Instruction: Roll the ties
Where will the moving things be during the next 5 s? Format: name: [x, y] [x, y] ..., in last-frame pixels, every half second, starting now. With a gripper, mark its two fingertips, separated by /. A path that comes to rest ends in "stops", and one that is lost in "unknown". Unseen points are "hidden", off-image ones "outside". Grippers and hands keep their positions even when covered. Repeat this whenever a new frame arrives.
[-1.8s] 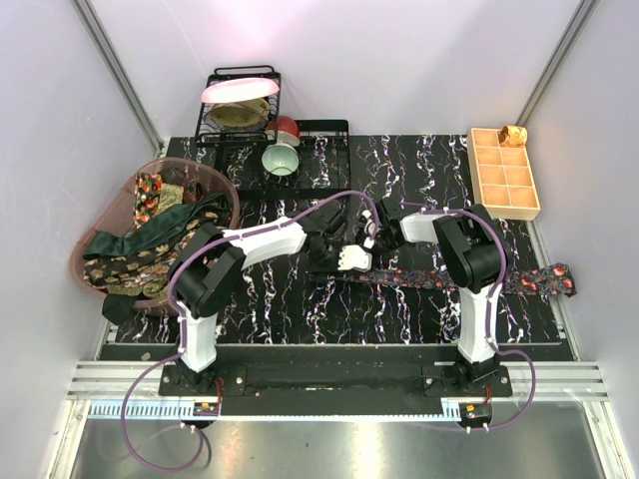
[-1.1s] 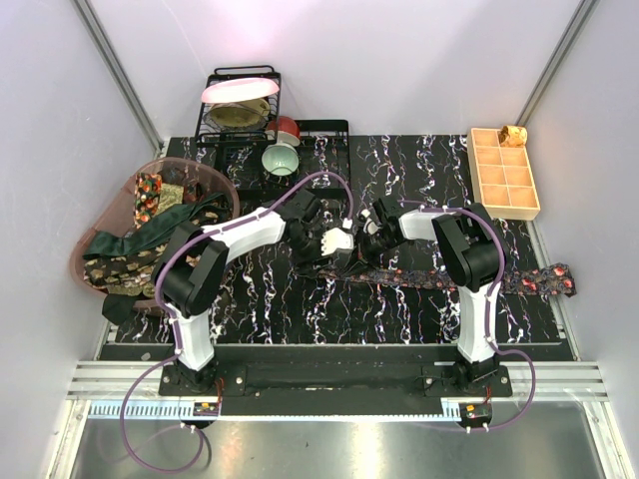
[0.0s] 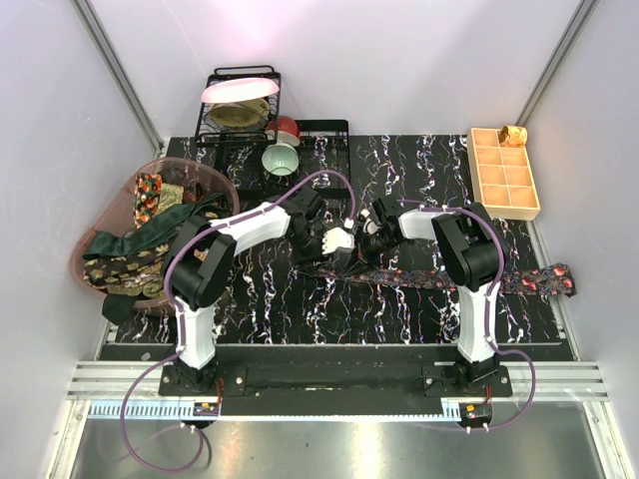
robot's left gripper: [314, 262]/[314, 274] [330, 264]/[329, 273] [341, 266]/[341, 274] [337, 270]/[336, 279] [337, 270]/[336, 279] [336, 269]/[336, 278] [336, 270]/[335, 278] [329, 264]/[329, 280] [323, 260]/[323, 279] [331, 266]/[331, 277] [344, 266]/[344, 273]

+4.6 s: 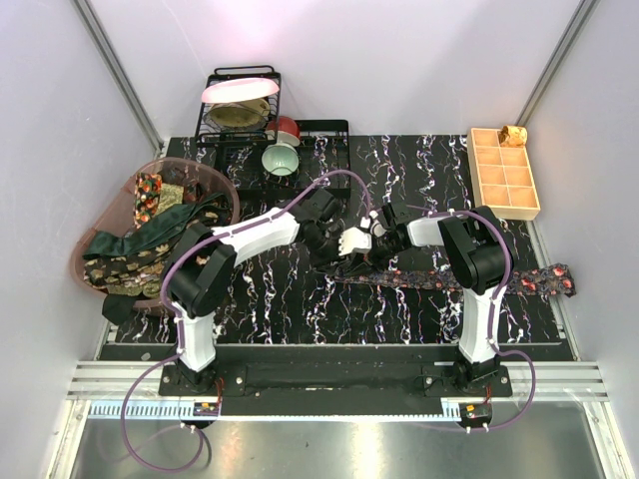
robot's left gripper: [334, 265]/[334, 274] [343, 268]/[343, 276] [341, 271]/[340, 278] [341, 271]/[340, 279] [339, 272]/[339, 279] [338, 270]/[338, 278] [337, 269]/[337, 281] [328, 262]/[328, 280] [333, 269]/[333, 287] [334, 271]/[334, 281] [346, 270]/[346, 279]

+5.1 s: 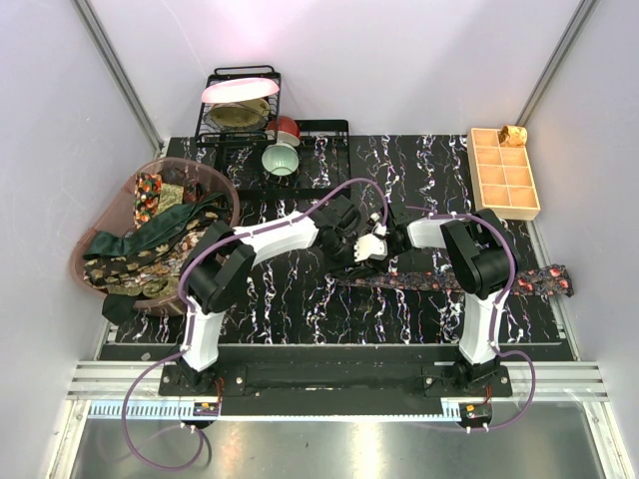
robot's left gripper: [345, 271]/[346, 280] [343, 273]/[343, 280] [343, 272]/[343, 280] [342, 272]/[342, 280] [342, 269]/[342, 283] [334, 259]/[336, 281] [340, 269]/[341, 290] [348, 267]/[348, 284] [348, 273]/[348, 280] [348, 273]/[348, 280] [332, 260]/[335, 280]

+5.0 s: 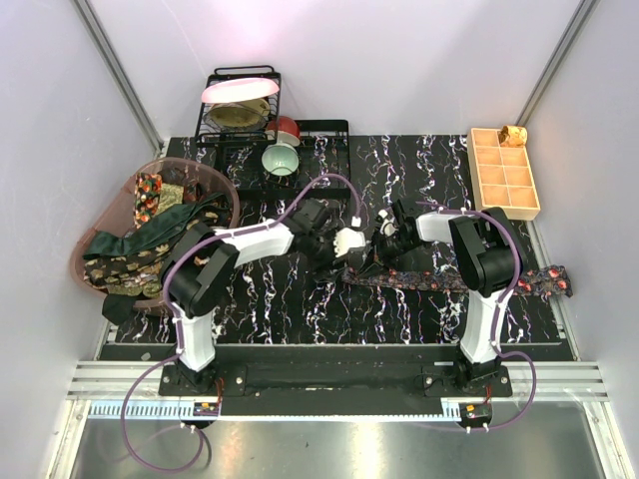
robot's left gripper: [332, 260]/[335, 280] [341, 263]/[343, 282] [347, 270]/[346, 280] [354, 272]/[354, 281] [356, 272]/[356, 280] [355, 271]/[355, 277] [348, 272]/[348, 278] [343, 273]/[343, 279] [341, 270]/[342, 279] [339, 267]/[341, 285] [337, 264]/[341, 284]

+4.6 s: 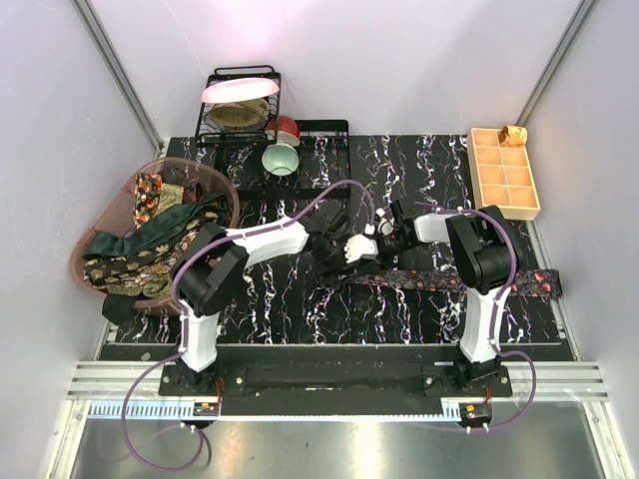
robot's left gripper: [335, 268]/[338, 287] [340, 265]/[343, 285] [349, 267]/[351, 280] [349, 271]/[351, 278] [348, 271]/[349, 278] [347, 270]/[349, 280] [335, 263]/[340, 284] [349, 263]/[352, 284] [357, 268]/[359, 282] [355, 272]/[356, 280] [349, 271]/[350, 280]
robot's right gripper: [354, 275]/[354, 275] [357, 275]/[357, 275] [358, 275]/[358, 275] [360, 266]/[365, 269] [359, 267]/[364, 272] [357, 273]/[357, 273] [360, 274]/[360, 274] [363, 276]/[363, 276] stops

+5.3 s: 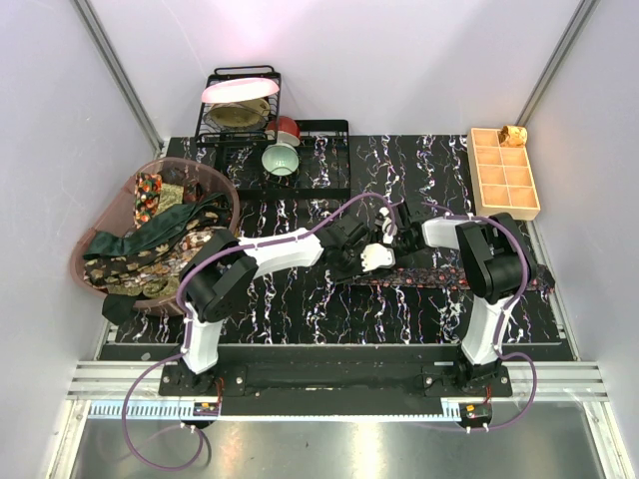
robot's right gripper: [354, 273]/[359, 277] [357, 274]/[357, 274] [361, 277]/[361, 277] [363, 278]/[363, 278] [363, 278]/[363, 278] [363, 277]/[363, 277] [385, 253]/[390, 256] [390, 268]/[393, 269] [387, 268]/[391, 271] [354, 261]/[360, 267] [348, 268]/[353, 274]

